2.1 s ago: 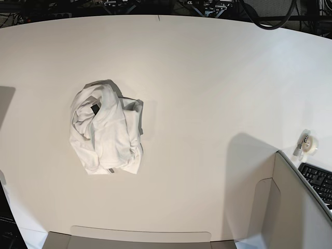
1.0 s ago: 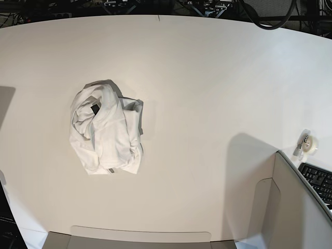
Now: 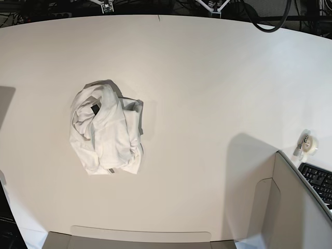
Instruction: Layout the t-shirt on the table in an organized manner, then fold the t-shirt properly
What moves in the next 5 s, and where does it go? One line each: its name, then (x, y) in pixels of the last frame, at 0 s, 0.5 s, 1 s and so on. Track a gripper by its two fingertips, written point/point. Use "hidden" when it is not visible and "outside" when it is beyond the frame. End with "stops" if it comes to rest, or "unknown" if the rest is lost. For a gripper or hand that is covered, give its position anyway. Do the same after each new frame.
robot's left gripper: (208, 2)/(208, 2) outside outside (222, 6)/(221, 6) (234, 19)/(233, 19) (228, 22)/(228, 22) (222, 27)/(222, 27) (216, 57)/(216, 57) (190, 66)/(188, 65) (151, 73)/(145, 64) (137, 80)/(131, 68)
robot's right gripper: (109, 6)/(109, 6) outside outside outside outside (124, 7)/(124, 7) (93, 38)/(93, 38) (92, 70)/(92, 70) (45, 101)/(45, 101) (44, 105)/(36, 104) (52, 140)/(45, 141)

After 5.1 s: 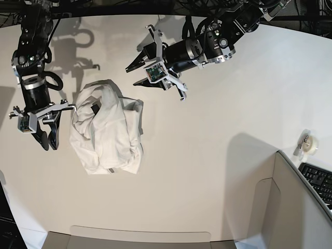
robot's left gripper: (138, 81)/(131, 69) (139, 77)/(133, 67) (144, 78)/(137, 68) (143, 75)/(136, 65) (156, 94)/(147, 85) (158, 134)/(149, 127) (135, 142)/(127, 137) (107, 148)/(95, 143) (113, 139)/(100, 136) (107, 151)/(94, 148) (109, 140)/(96, 137)
robot's right gripper: (58, 143)/(51, 144) (51, 162)/(46, 160) (86, 156)/(81, 154) (96, 139)/(90, 137) (84, 142)/(78, 139) (62, 95)/(56, 93) (61, 84)/(60, 84) (64, 76)/(62, 74) (71, 76)/(68, 75) stops

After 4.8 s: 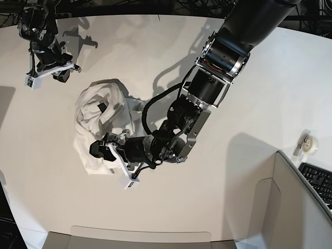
white printed t-shirt: (109, 129) (108, 129) (108, 128) (108, 128) (108, 128) (108, 129) (108, 129) (105, 134) (97, 155) (91, 174) (94, 180)
robot's left gripper: (104, 154)/(91, 151) (105, 140)/(93, 137) (102, 141)/(90, 139) (102, 139)/(90, 137) (109, 144)/(97, 144) (105, 145)/(93, 145) (94, 143)/(92, 143) (74, 172)/(73, 172) (50, 210)/(49, 210) outside outside
robot's right gripper: (71, 76)/(68, 75) (71, 76)/(68, 75) (71, 76)/(68, 75) (71, 76)/(68, 75) (71, 76)/(68, 75) (77, 76)/(74, 74) (76, 76)/(73, 75) (76, 78)/(73, 77) (74, 85)/(71, 84) (74, 96)/(71, 94) (77, 113)/(74, 111)

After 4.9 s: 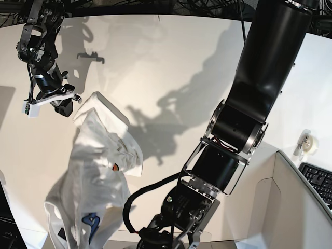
robot's right gripper: (75, 111)/(72, 109) (77, 129)/(73, 127) (78, 149)/(68, 143) (80, 175)/(65, 172) (89, 168)/(70, 165) (93, 164)/(67, 160) (85, 166)/(52, 160) (83, 176)/(52, 168) (98, 181)/(67, 176) (106, 171)/(87, 169) (101, 171)/(99, 171)

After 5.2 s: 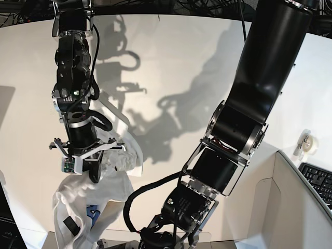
white printed t-shirt: (96, 180) (117, 188) (165, 209) (217, 216) (206, 218) (191, 217) (158, 200) (153, 195) (149, 194) stops
grey desk divider panel: (294, 210) (294, 210) (294, 210) (295, 209) (298, 208) (301, 207) stops
robot's left gripper: outside outside outside outside outside outside outside outside (188, 190)/(178, 183) (170, 184)/(159, 178) (152, 159)/(138, 153)
robot's right gripper: (99, 175)/(98, 175) (101, 181)/(100, 181) (148, 211)/(147, 211) (199, 248)/(198, 248) outside outside outside outside outside outside outside

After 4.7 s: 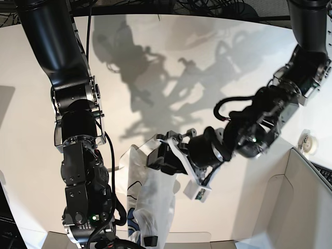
white printed t-shirt: (147, 195) (148, 195) (148, 194) (154, 194) (158, 195) (157, 195) (157, 195) (159, 195) (167, 195) (166, 195) (171, 204)
robot's left gripper: (161, 166)/(149, 161) (148, 161)/(134, 156) (156, 174)/(141, 171) (165, 175)/(150, 173) (181, 169)/(166, 168) (198, 171)/(183, 171) (199, 173)/(184, 173) (201, 175)/(187, 175) (194, 189)/(193, 189) (210, 189)/(209, 189) (229, 220)/(229, 220)

